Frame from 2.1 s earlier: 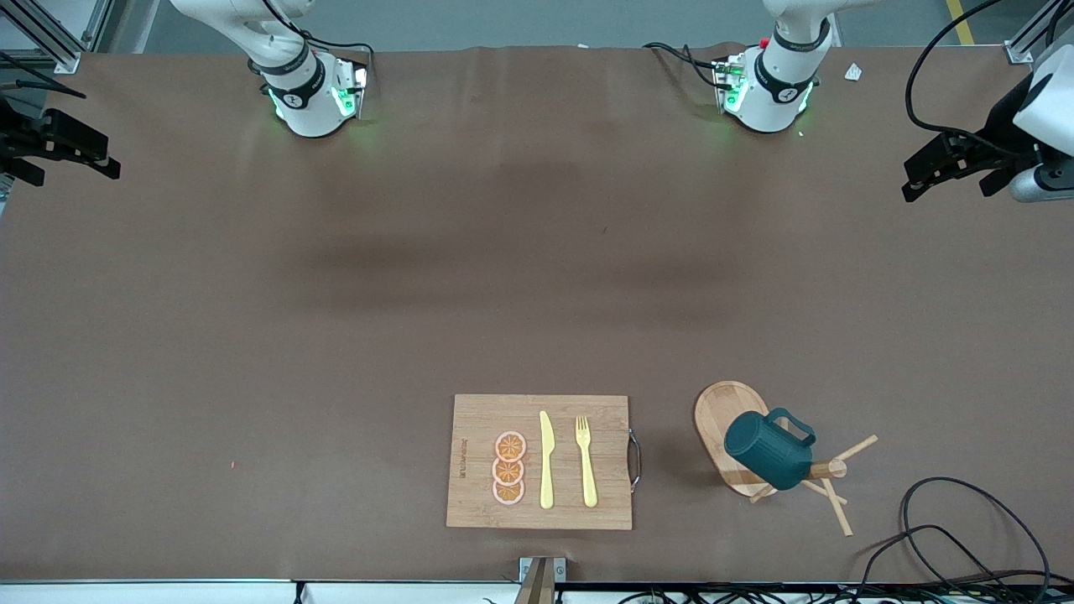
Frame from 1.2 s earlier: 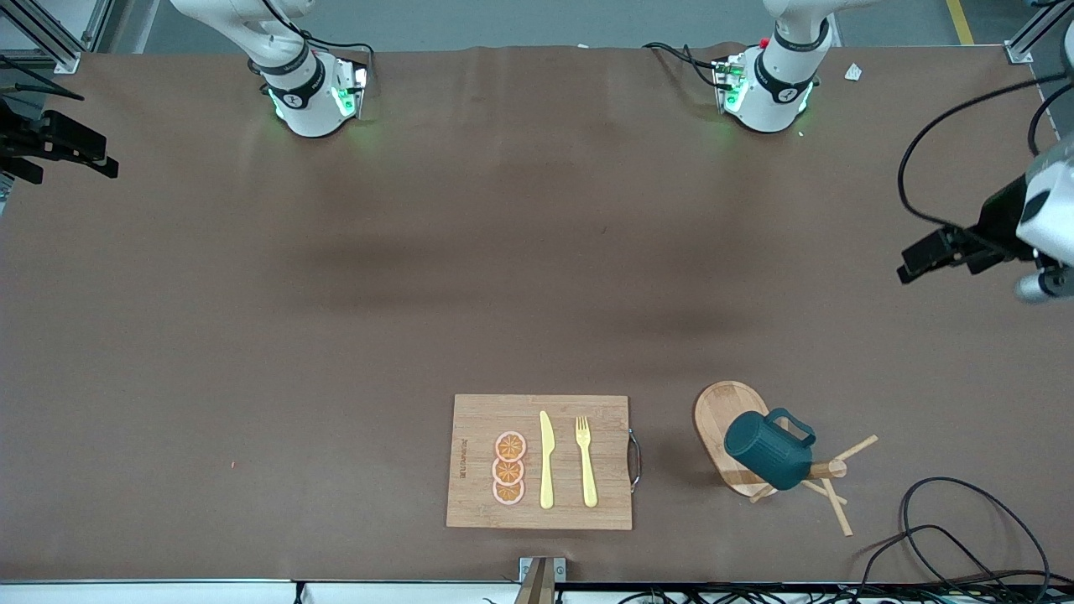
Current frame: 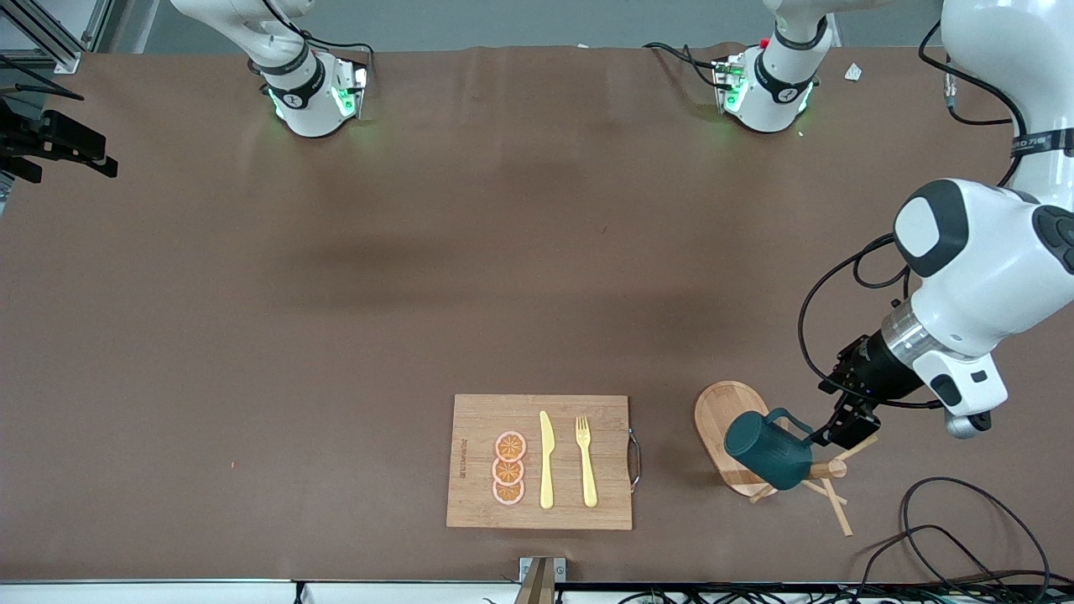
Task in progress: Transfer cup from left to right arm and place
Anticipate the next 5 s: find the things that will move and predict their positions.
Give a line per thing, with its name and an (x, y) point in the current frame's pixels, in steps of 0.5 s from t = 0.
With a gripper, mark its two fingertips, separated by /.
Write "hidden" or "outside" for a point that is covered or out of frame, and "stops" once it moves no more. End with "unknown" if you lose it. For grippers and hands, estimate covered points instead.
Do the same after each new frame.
dark teal mug: (769, 448) (769, 448) (768, 448) (764, 451) (748, 446) (715, 429) (622, 376) (533, 324) (510, 318) (496, 326) (482, 316)
robot's left gripper: (819, 440)/(825, 392) (803, 444)/(807, 399) (796, 452)/(796, 413) (787, 445)/(787, 424) (773, 438)/(773, 427) (742, 422)/(742, 411) (633, 361)/(637, 352) (524, 294)/(533, 289) (513, 299)/(523, 296) (500, 306)/(510, 304) (488, 295)/(498, 294)
robot's right gripper: (42, 176)/(113, 170) (43, 175)/(113, 170) (43, 175)/(113, 169) (41, 174)/(111, 169) (37, 173)/(107, 169) (31, 173)/(101, 169) (26, 172)/(98, 168) (28, 175)/(99, 172) (49, 209)/(114, 208) (65, 243)/(124, 245) (103, 259)/(158, 262)

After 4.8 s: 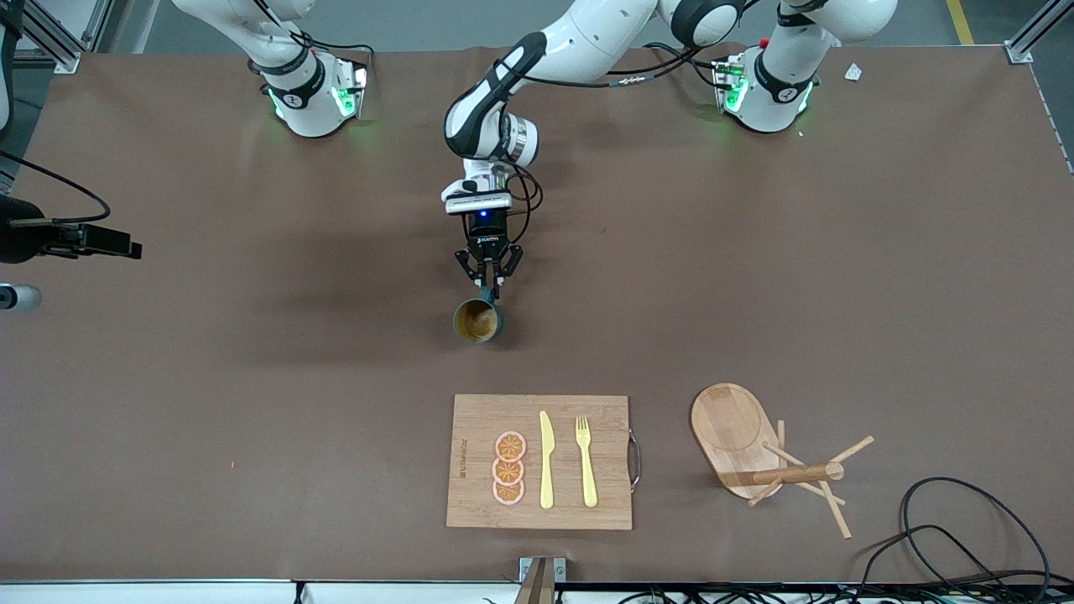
dark teal mug: (480, 319) (483, 312) (483, 312) (483, 312) (483, 312) (483, 312) (481, 313) (452, 316) (391, 321) (328, 329) (295, 336)
robot's left gripper: (487, 299)/(497, 298) (479, 288)/(504, 286) (479, 235)/(522, 221) (464, 151)/(513, 131) (620, 192)/(680, 157) (815, 252)/(881, 217) (937, 258)/(1007, 239) (942, 203)/(1012, 196) (907, 192)/(978, 188) (896, 187)/(966, 184) (907, 187)/(977, 183)
robot's right gripper: (76, 251)/(135, 251) (165, 275)/(219, 284) (272, 301)/(321, 312) (352, 325)/(400, 331) (412, 311)/(457, 317) (431, 305)/(474, 311) (441, 313)/(469, 317) (438, 322)/(441, 322) (370, 332)/(372, 331) (313, 348)/(314, 346) (287, 358)/(288, 355)

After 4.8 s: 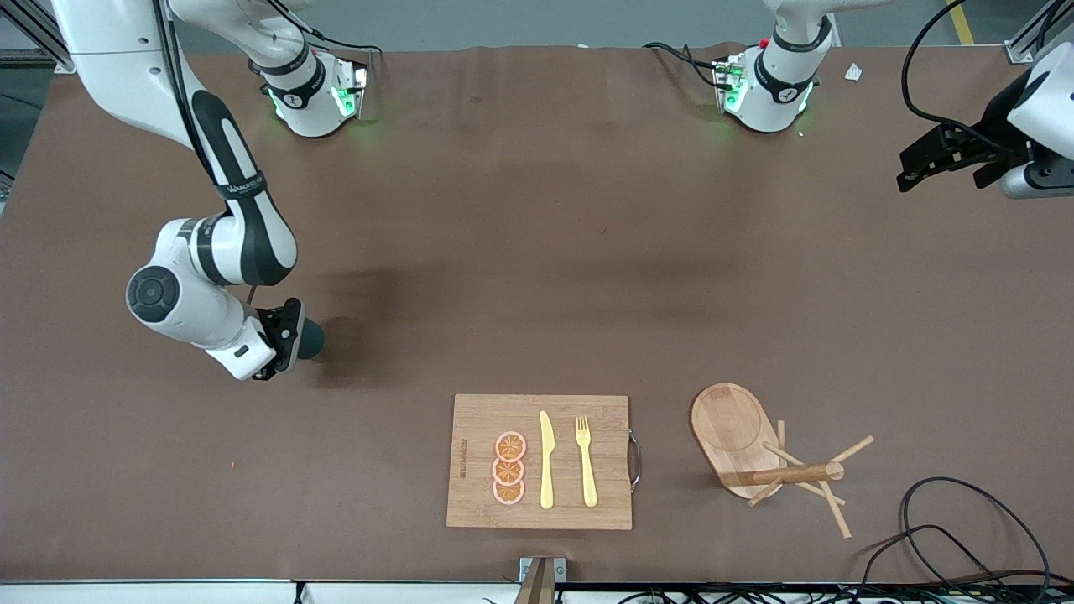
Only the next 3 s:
robot's right gripper: (290, 356)/(290, 354) (289, 358)/(290, 355) (293, 366)/(294, 344) (264, 348)/(278, 301) (190, 332)/(232, 295) (138, 308)/(192, 291) (64, 281)/(128, 280)

